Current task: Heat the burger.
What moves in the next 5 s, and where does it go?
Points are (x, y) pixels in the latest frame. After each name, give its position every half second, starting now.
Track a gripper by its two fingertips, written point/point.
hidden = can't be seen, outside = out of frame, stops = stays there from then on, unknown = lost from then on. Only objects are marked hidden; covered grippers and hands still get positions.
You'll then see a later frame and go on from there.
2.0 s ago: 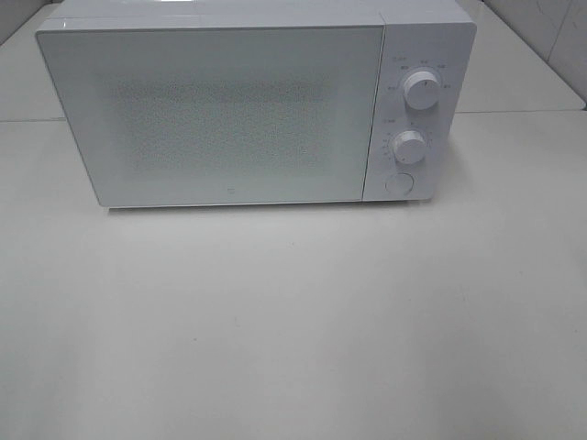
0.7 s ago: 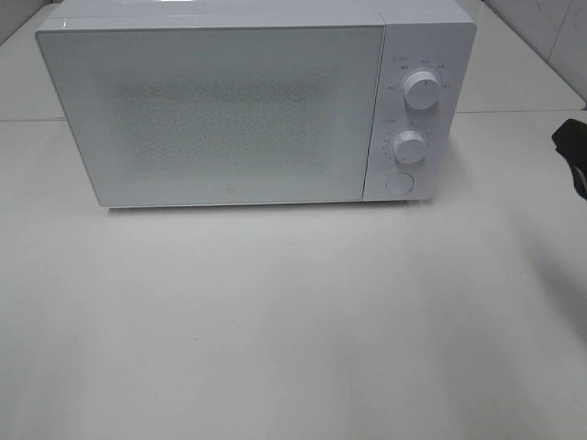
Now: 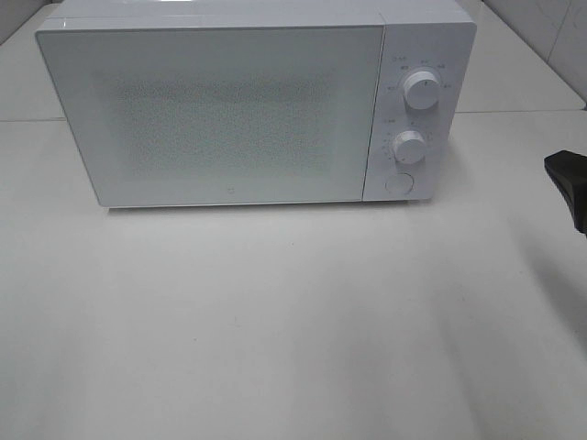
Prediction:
white microwave door: (219, 117) (219, 117) (219, 117) (219, 117) (219, 117) (219, 117) (219, 117) (219, 117) (216, 136) (175, 180) (137, 207)
right gripper: (546, 165)/(548, 158) (514, 195)/(515, 188) (466, 194)/(467, 186) (419, 192)/(419, 185) (397, 197)/(398, 190) (394, 191)/(395, 184) (391, 187)/(392, 181) stops

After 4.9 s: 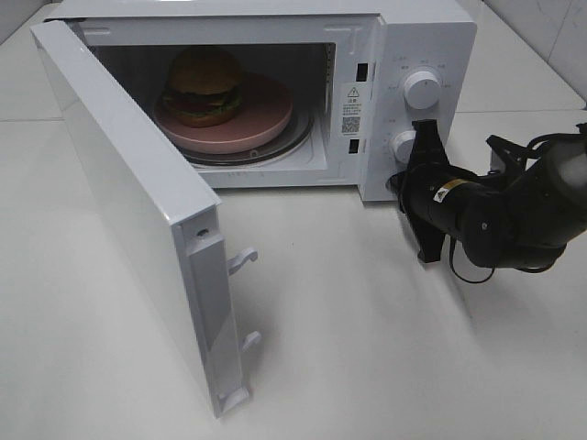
right gripper: (390, 185)/(392, 179) (396, 191)/(397, 184) (399, 199)/(399, 192) (387, 221)/(388, 207) (379, 244)/(393, 197) (361, 239)/(375, 162) (312, 204)/(316, 127) (272, 179)/(275, 108) (258, 167)/(260, 100) (248, 161)/(251, 95) (241, 155)/(247, 91)

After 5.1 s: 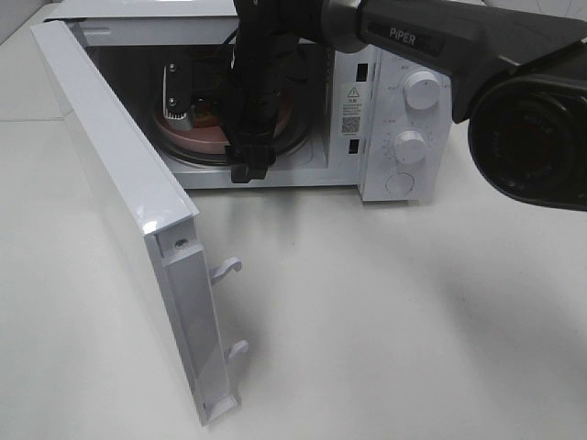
pink plate: (223, 114) (223, 114) (223, 114) (223, 114) (223, 114) (223, 114) (223, 114) (227, 115) (233, 117) (246, 120) (253, 126)
burger: (203, 87) (203, 87) (203, 87) (203, 87) (203, 87) (203, 87) (203, 87) (207, 88) (215, 89) (227, 91) (234, 97)
right gripper: (240, 154)/(246, 90) (246, 150)/(252, 87) (248, 147)/(254, 84) (243, 147)/(250, 84) (239, 147)/(247, 86) (237, 151)/(245, 91) (237, 153)/(244, 101) (238, 148)/(243, 118) (242, 143)/(244, 132) (252, 144)/(254, 134) (266, 150)/(268, 140)

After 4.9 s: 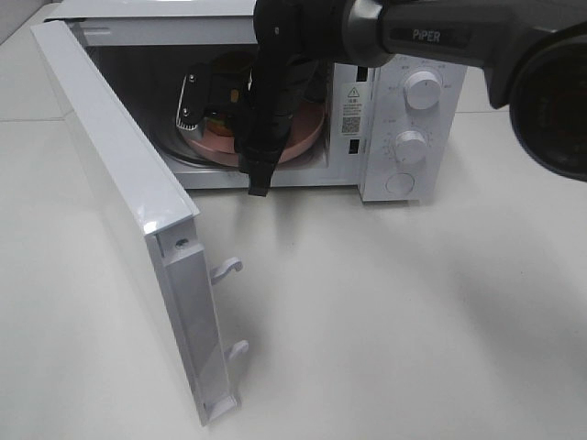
pink plate: (253, 125) (251, 131) (248, 136) (246, 135) (268, 142) (297, 149) (335, 154) (404, 169) (477, 188) (560, 203) (585, 165)
burger: (235, 95) (232, 101) (229, 106) (226, 102) (244, 109) (269, 116) (306, 112) (374, 122) (447, 136) (526, 163) hidden
right gripper: (264, 149)/(266, 139) (272, 155)/(274, 144) (281, 158)/(282, 148) (290, 157)/(292, 147) (321, 162)/(323, 152) (359, 169)/(360, 159) (400, 176)/(402, 165) (478, 193)/(480, 181) (541, 206)/(543, 194) outside outside

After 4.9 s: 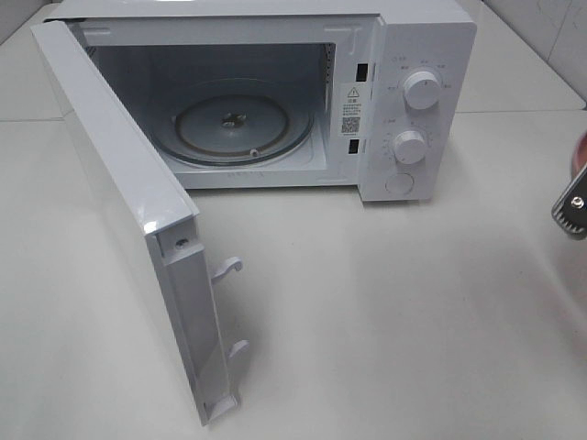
right gripper: outside outside outside (568, 310)/(578, 328) (558, 305)/(566, 323) (552, 279)/(560, 299) outside outside outside outside outside

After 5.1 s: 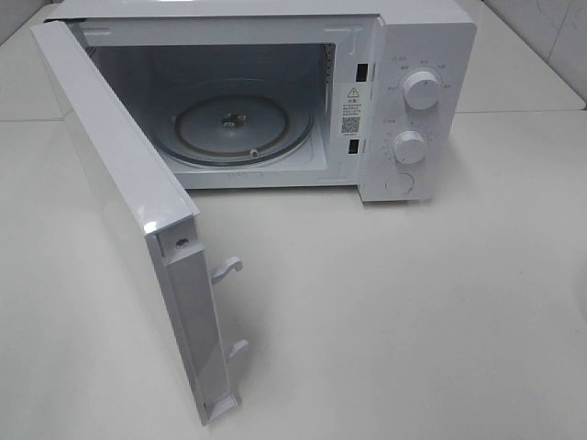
left gripper: outside outside outside outside outside outside outside outside outside (63, 149)/(67, 162) (82, 153)/(86, 167)

